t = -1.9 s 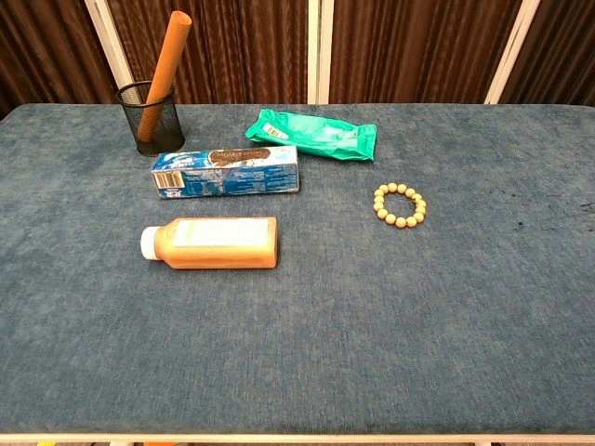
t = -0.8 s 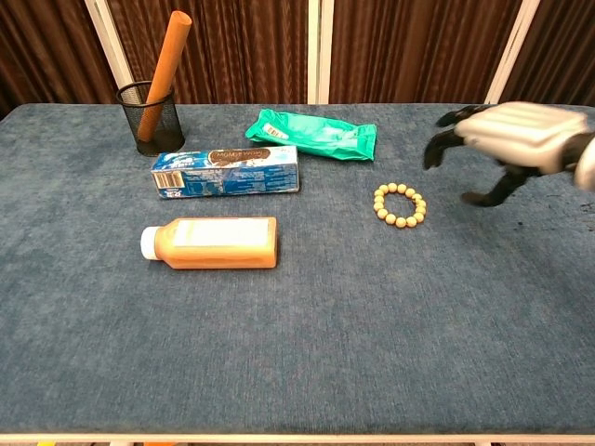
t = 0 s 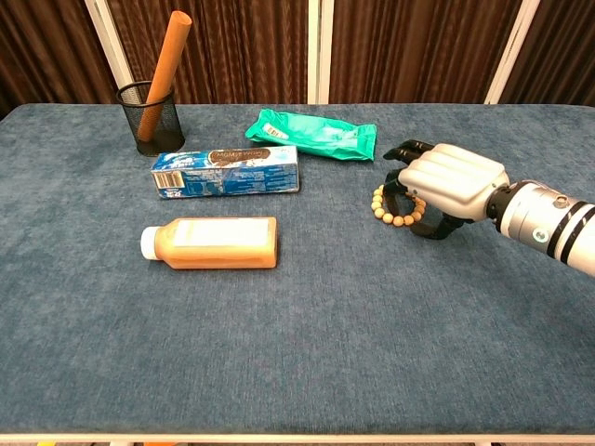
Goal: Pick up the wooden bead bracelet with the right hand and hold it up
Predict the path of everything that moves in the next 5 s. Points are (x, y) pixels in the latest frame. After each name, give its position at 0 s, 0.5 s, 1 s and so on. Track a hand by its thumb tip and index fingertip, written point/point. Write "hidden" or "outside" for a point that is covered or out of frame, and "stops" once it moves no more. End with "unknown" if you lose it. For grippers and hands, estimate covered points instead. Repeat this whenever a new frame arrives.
wooden bead bracelet: (398, 204) (400, 206) (414, 188) (472, 121) (498, 107) (470, 128) (411, 136) (383, 139) (395, 146) (415, 149) (428, 152)
right five-fingered robot hand: (413, 228)/(395, 213) (417, 228)/(408, 216) (423, 183)/(417, 183) (479, 108)/(464, 118) (539, 42)/(479, 84) (508, 41)/(444, 108) (446, 60)/(386, 125) (420, 90)/(360, 127) (424, 105)/(391, 135) (439, 93)/(427, 142) (444, 98)/(450, 145)

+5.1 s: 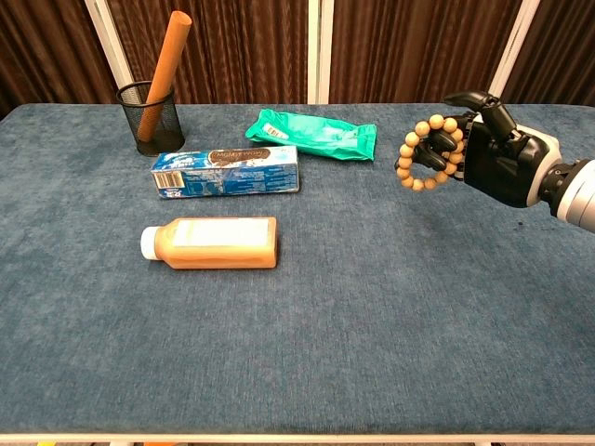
wooden bead bracelet: (430, 152) (434, 153) (434, 150) (421, 145) (410, 143) (415, 130) (431, 121) (445, 120) (450, 125) (452, 128) (455, 131)
right five-fingered robot hand: (444, 99)/(455, 146) (437, 104)/(461, 147) (436, 105)/(460, 142) (437, 106)/(438, 139) (441, 117)/(420, 134) (447, 99)/(412, 120) (464, 74)/(438, 115) (472, 72)/(470, 118) (470, 87)/(481, 125) (468, 89)/(482, 127) (469, 88)/(476, 125)

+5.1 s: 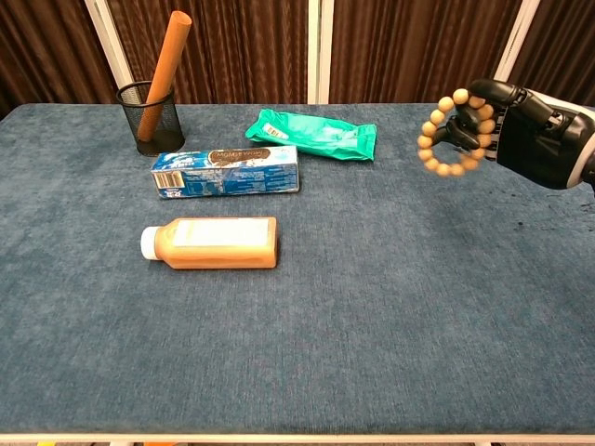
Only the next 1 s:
wooden bead bracelet: (456, 132) (443, 117) (448, 139)
right five-fingered robot hand: (470, 88)/(474, 125) (472, 93)/(445, 108) (474, 123)/(442, 131)

